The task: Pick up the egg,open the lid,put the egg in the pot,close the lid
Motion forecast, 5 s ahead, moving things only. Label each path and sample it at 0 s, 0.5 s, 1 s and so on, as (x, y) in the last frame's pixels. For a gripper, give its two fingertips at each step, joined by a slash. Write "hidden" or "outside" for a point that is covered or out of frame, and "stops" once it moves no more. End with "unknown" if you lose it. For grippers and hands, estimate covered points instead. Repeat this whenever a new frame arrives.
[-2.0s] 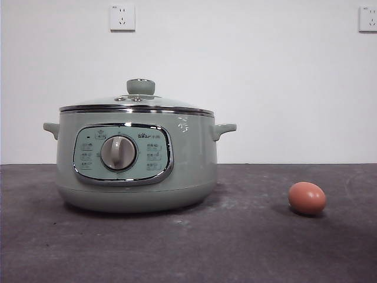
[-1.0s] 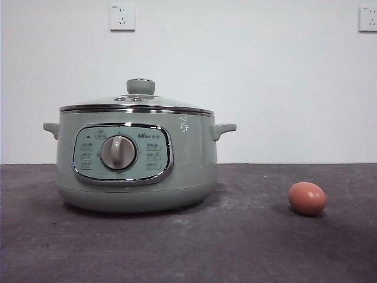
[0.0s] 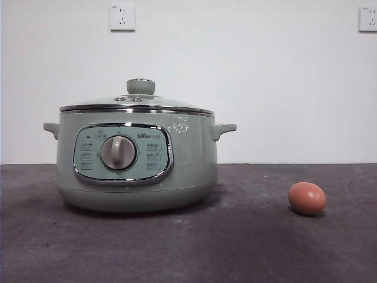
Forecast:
brown egg: (307, 198) (307, 198) (307, 198) (307, 198) (306, 198) (320, 148) (342, 97) (342, 93) (338, 88) (317, 63) (235, 35)
glass pot lid with knob: (137, 101) (137, 101) (137, 101) (137, 101) (137, 101) (137, 101) (137, 101) (137, 101) (138, 94) (145, 60) hidden
left gripper: outside (5, 42)/(15, 15) (20, 38)/(46, 11) (36, 18)/(63, 0) (37, 20)/(64, 0) (43, 22)/(70, 0) (117, 51)/(147, 36) (127, 92)/(157, 83) (129, 83)/(156, 78) (135, 44)/(161, 40) outside
right gripper: outside (358, 43)/(374, 73) (313, 69)/(363, 96) (278, 166)/(332, 175) (286, 201)/(324, 201) (299, 153)/(338, 153) (320, 101)/(364, 103) (320, 96)/(364, 99) (316, 91)/(359, 94) (297, 66)/(336, 70) (219, 33)/(247, 46)

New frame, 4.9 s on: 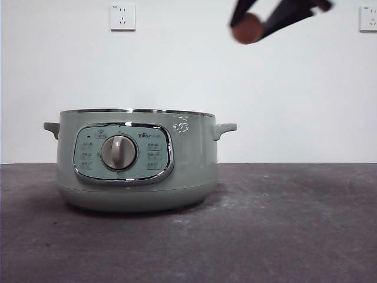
brown egg: (247, 28) (149, 83) hidden hidden hidden hidden hidden hidden hidden hidden hidden
glass pot lid with knob: hidden hidden hidden hidden hidden (132, 40) (133, 73) (138, 98) (140, 101) stops
left gripper: outside outside outside outside outside (126, 15)/(153, 15) (127, 54)/(154, 51) (130, 85)/(157, 81) (129, 81)/(158, 75) (118, 54)/(157, 42) outside
right gripper: (231, 26)/(259, 40) (135, 84)/(160, 93) (131, 150)/(157, 156) (128, 158)/(162, 164) (188, 56)/(216, 66) (243, 16)/(270, 23) (268, 0)/(294, 7) (270, 0)/(296, 8) (270, 0)/(296, 8) (269, 0)/(295, 8) outside

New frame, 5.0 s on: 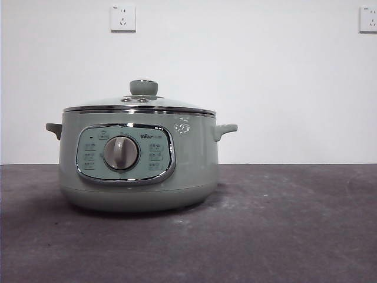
left gripper: outside (39, 7)/(68, 0) (32, 20)/(58, 0) (30, 28)/(46, 0) outside outside outside outside outside outside outside

